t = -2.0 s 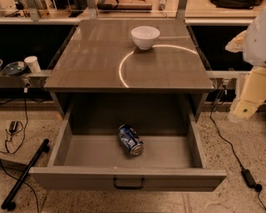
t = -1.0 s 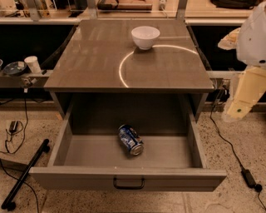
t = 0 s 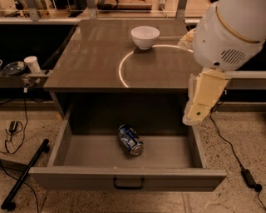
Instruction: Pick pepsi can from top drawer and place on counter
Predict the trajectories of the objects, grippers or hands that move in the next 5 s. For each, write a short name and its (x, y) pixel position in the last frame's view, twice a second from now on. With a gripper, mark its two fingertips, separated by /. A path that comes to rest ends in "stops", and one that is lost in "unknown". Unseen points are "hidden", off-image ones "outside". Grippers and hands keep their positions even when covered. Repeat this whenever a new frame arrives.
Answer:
robot gripper: (188, 123)/(179, 45) (172, 126)/(162, 42) (161, 128)/(149, 38) (158, 137)/(147, 47) (155, 151)/(147, 67) (153, 160)/(147, 81) (151, 158)/(145, 80) (148, 147)/(139, 75) (149, 136)/(139, 71) (152, 125)/(141, 67) (153, 121)/(142, 66)

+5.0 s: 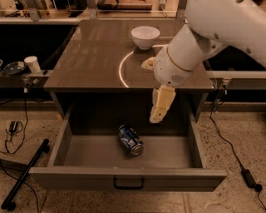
robot gripper: (153, 121)/(142, 66) (152, 127)/(142, 72) (151, 136)/(141, 82) (150, 147)/(143, 94) (149, 146)/(143, 95) (147, 145)/(141, 98) (147, 145)/(141, 99) (146, 145)/(140, 101) (145, 147)/(140, 103) (143, 150)/(138, 107) (142, 153)/(136, 111)

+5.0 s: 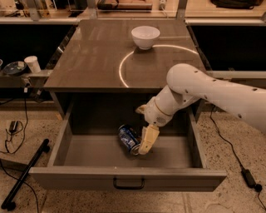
robot gripper: (142, 153)/(136, 111) (138, 153)/(136, 112) (135, 153)/(136, 112) (134, 153)/(137, 112) (133, 153)/(137, 113) (131, 152)/(137, 113) (131, 151)/(137, 112) (134, 148)/(140, 111) (136, 147)/(143, 111) stops

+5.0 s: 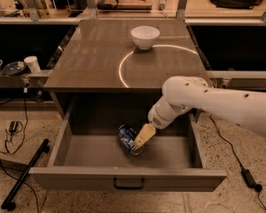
robot gripper: (136, 146)/(145, 110) (139, 146)/(148, 111) (140, 149)/(149, 114) (136, 154)/(145, 119) (132, 154)/(141, 119) (127, 154)/(136, 119) (124, 155)/(133, 119) (119, 156)/(129, 120) (118, 157)/(129, 121) (120, 156)/(130, 121) (121, 156)/(132, 121)

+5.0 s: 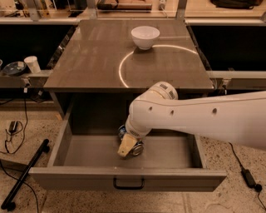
robot gripper: (121, 156)/(132, 121) (121, 157)/(132, 123) (123, 154)/(133, 120) (124, 153)/(133, 119) (124, 155)/(133, 122) (124, 156)/(133, 123) (121, 157)/(130, 124) (119, 156)/(127, 123) (116, 155)/(125, 122) (119, 148)/(128, 134) (119, 146)/(128, 132)

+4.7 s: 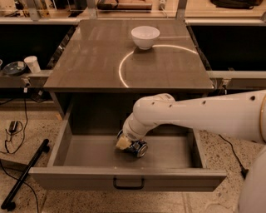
blue pepsi can: (132, 143) (133, 140) (133, 136) (133, 131) (133, 128) (132, 130) (131, 131) (132, 126) (132, 125) (130, 126) (129, 124)
robot gripper: (119, 148)/(128, 134) (120, 145)/(128, 131) (119, 140)/(128, 126) (119, 136)/(127, 121) (119, 132)/(127, 117) (117, 134)/(125, 119) (115, 136)/(123, 120) (114, 130)/(123, 113) (115, 129)/(123, 110) (112, 126)/(121, 109) (111, 122)/(119, 105)

